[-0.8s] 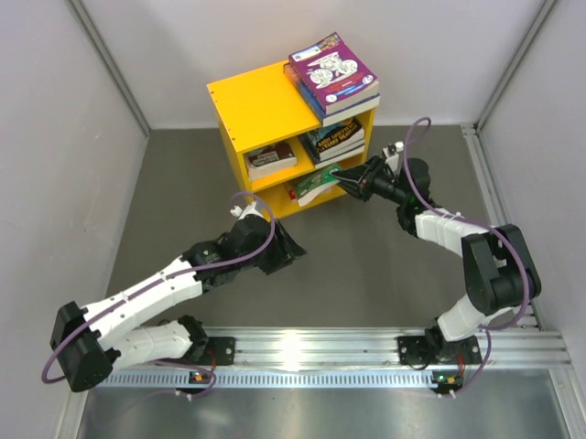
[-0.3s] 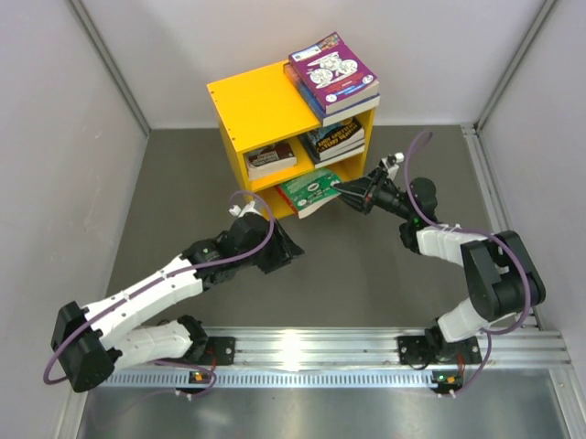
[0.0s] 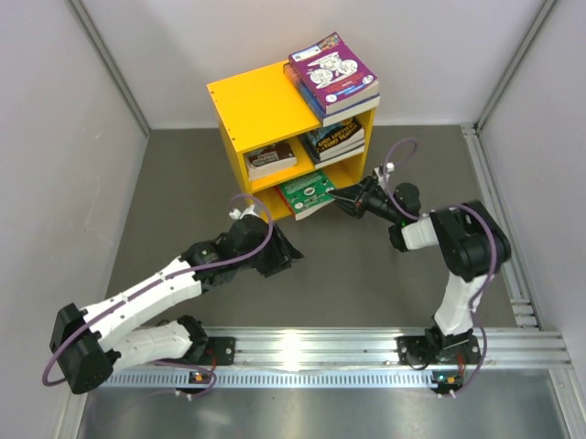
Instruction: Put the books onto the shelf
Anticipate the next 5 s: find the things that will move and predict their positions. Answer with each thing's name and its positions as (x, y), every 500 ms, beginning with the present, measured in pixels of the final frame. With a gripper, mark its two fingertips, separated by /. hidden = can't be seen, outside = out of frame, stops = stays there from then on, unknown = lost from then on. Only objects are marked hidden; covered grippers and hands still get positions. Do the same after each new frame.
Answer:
green book: (306, 190) (305, 185) (306, 184) (306, 184) (306, 184) (307, 182) (313, 175) (318, 169) (323, 168) stops
robot's left gripper: (290, 264)/(302, 256) (280, 268)/(291, 259) (273, 267)/(284, 259) (271, 270)/(281, 261) (267, 275)/(275, 269) (256, 273)/(263, 268) (252, 274)/(259, 269) (252, 276)/(259, 271) (253, 277)/(260, 271) (244, 273)/(269, 259) (231, 180)/(263, 169)
robot's right gripper: (329, 192)/(328, 194) (325, 184)/(325, 187) (321, 181)/(328, 195) (329, 187)/(340, 194) (295, 219)/(295, 219) (283, 211)/(283, 211) (279, 191)/(279, 191) (298, 192)/(298, 192) (310, 189)/(310, 189) (313, 183)/(323, 187) (409, 185)/(438, 182)

